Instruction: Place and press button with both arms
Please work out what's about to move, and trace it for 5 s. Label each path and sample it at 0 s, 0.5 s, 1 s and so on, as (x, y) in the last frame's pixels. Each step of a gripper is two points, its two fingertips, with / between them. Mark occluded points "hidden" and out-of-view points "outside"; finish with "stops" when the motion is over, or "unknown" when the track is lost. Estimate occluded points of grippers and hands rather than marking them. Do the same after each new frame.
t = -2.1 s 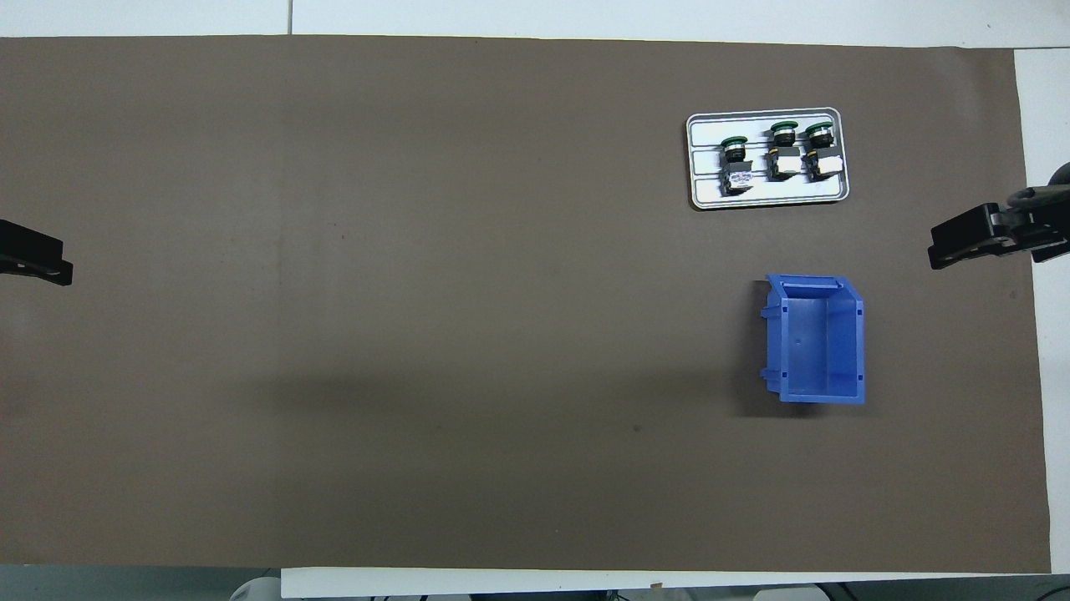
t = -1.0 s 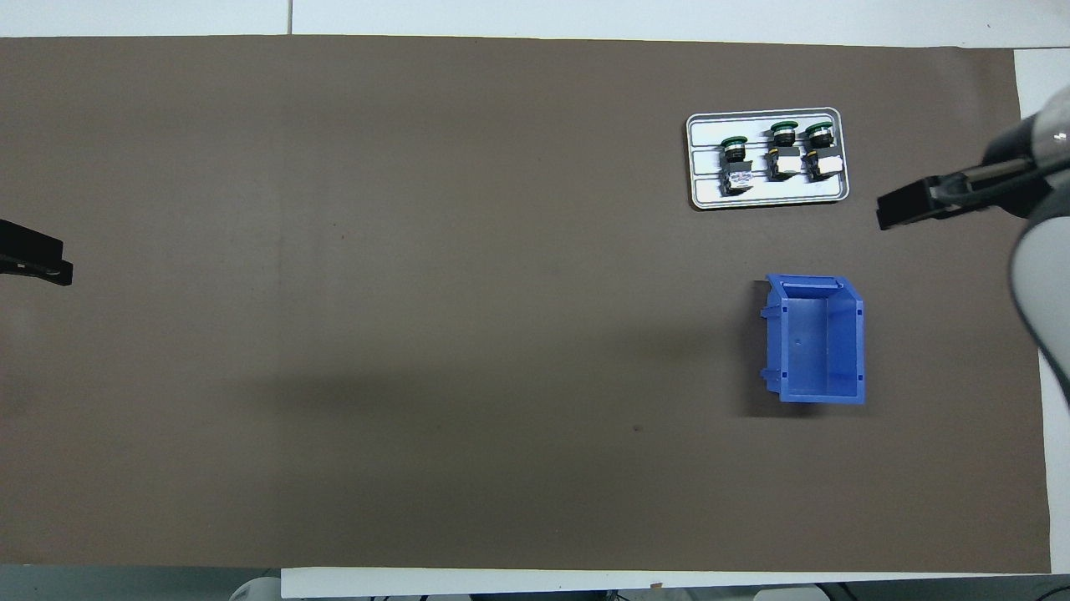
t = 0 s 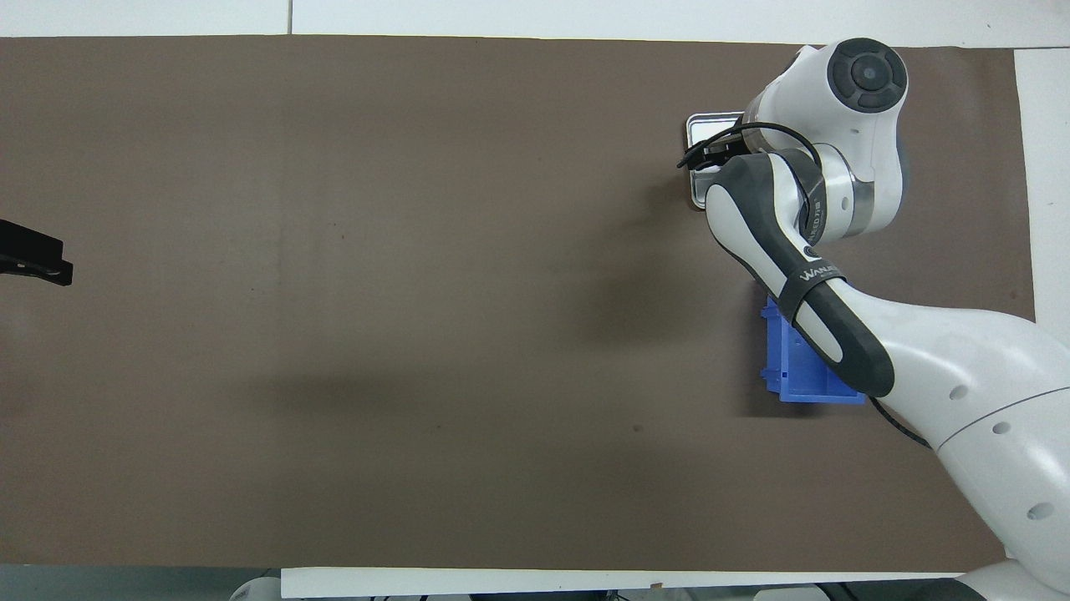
green push button: hidden (736, 165) (736, 165) (742, 155) hidden hidden hidden hidden hidden hidden (537, 290)
robot's left gripper: (58, 274)/outside (58, 274)/outside (58, 274)/outside (58, 274)/outside (59, 274)/outside (62, 274)/outside (60, 274)/outside (60, 274)/outside (61, 274)/outside (71, 269)/outside (156, 258)/(66, 293)
robot's right gripper: (753, 154)/(698, 165) (758, 165)/(706, 175) (754, 178)/(712, 185) (746, 174)/(721, 178) (725, 208)/(695, 205) (585, 278)/(562, 261) (525, 303)/(518, 278) (522, 301)/(518, 276) (526, 317)/(511, 261) (646, 270)/(608, 209) (882, 263)/(805, 215)

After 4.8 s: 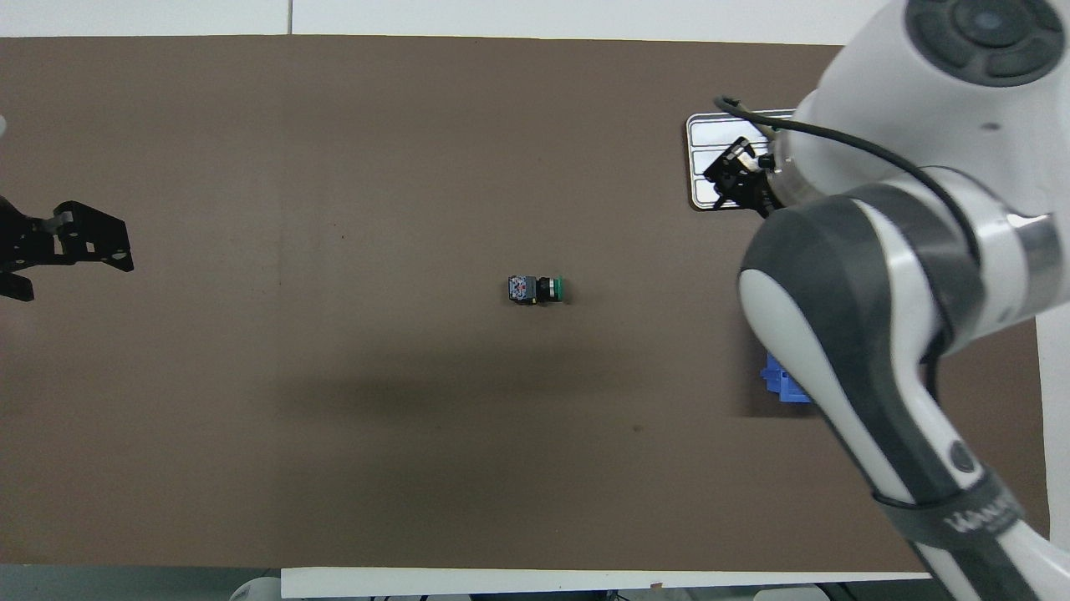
green push button: (537, 290) (537, 290) (537, 290) (537, 290) (537, 290) (537, 290) hidden hidden hidden hidden (528, 265)
robot's left gripper: (118, 261)/(24, 289) (242, 254)/(165, 300) (330, 245)/(271, 300) (430, 255)/(392, 315) (502, 260)/(481, 321) (535, 256)/(526, 315) (537, 254)/(534, 312) (544, 253)/(541, 308) (541, 267)/(540, 299) (542, 267)/(541, 287) (519, 243)/(519, 265)
robot's right gripper: (788, 263)/(727, 207) (1021, 269)/(925, 245) (1040, 254)/(950, 268) (1033, 260)/(941, 273) (1039, 265)/(948, 277) (1046, 270)/(956, 278) stops

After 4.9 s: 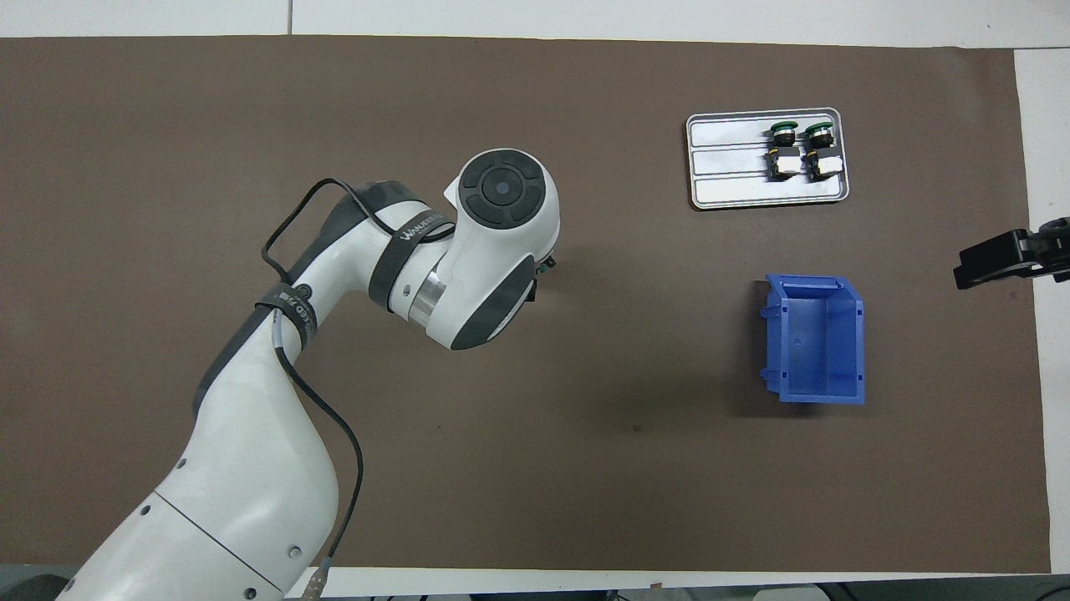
green push button: (530, 267) (521, 259) (513, 252) (495, 249) (475, 248) (473, 249) (489, 263) (504, 278) (503, 286) (503, 289) (497, 281)
robot's left gripper: (528, 247)/(527, 268) (506, 251)/(505, 273) (512, 239)/(513, 261) (489, 230)/(492, 252) (474, 233)/(477, 255) (479, 232)/(485, 254) (491, 246)/(496, 268) (507, 260)/(511, 282) (505, 268)/(509, 289) (504, 269)/(509, 292) (498, 262)/(505, 297)

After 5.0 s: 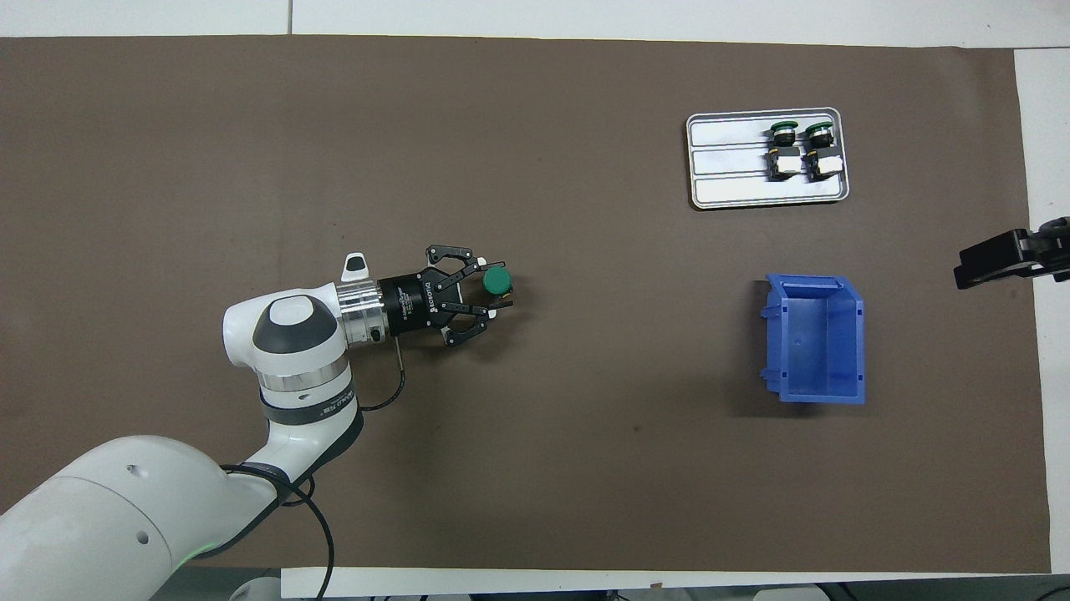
robot's left gripper: (498, 262)/(505, 297) (480, 241)/(495, 300) (462, 231)/(474, 293) (425, 225)/(423, 287) (403, 240)/(378, 293) (374, 238)/(329, 280) (381, 245)/(320, 272) (449, 254)/(420, 267) (482, 275)/(479, 276) (488, 263)/(487, 263) (494, 271)/(494, 271)

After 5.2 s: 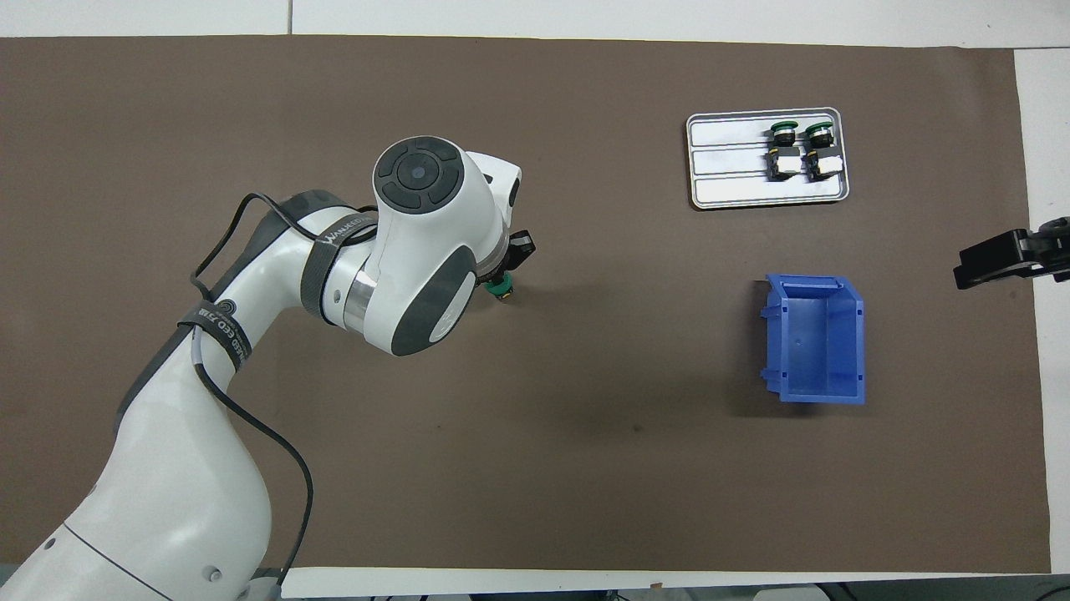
green push button: (498, 282) (498, 282) (498, 282) (498, 282) (498, 282) (498, 282) hidden hidden hidden hidden (833, 327)
robot's left gripper: (494, 274)/(494, 275) (495, 276)/(494, 276) (497, 274)/(493, 275) (492, 249)/(466, 262) (394, 217)/(335, 240) (205, 212)/(130, 226) (110, 234)/(28, 246) (89, 267)/(2, 279) (78, 279)/outside stops
robot's right gripper: (1054, 271)/(963, 278) (1054, 271)/(963, 278) (1054, 271)/(963, 278) (1054, 271)/(963, 278) (1038, 267)/(949, 280) (739, 247)/(654, 262) (535, 255)/(468, 269) (511, 271)/(456, 295) (507, 278)/(478, 292) (655, 227)/(631, 233) (831, 311)/(806, 313)

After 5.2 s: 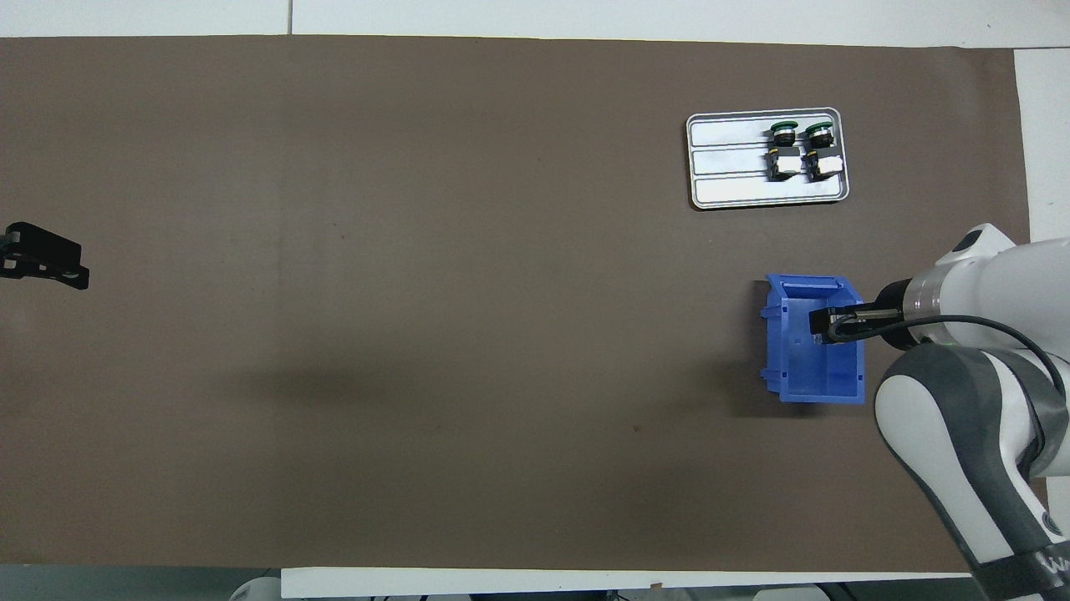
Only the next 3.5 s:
robot's right gripper: (845, 325)/(821, 326) (828, 330)/(805, 329) (821, 334)/(799, 333) (827, 334)/(794, 332) (835, 323)/(801, 322) (916, 292)/(847, 291) (1020, 261)/(927, 262) (1030, 241)/(936, 242)

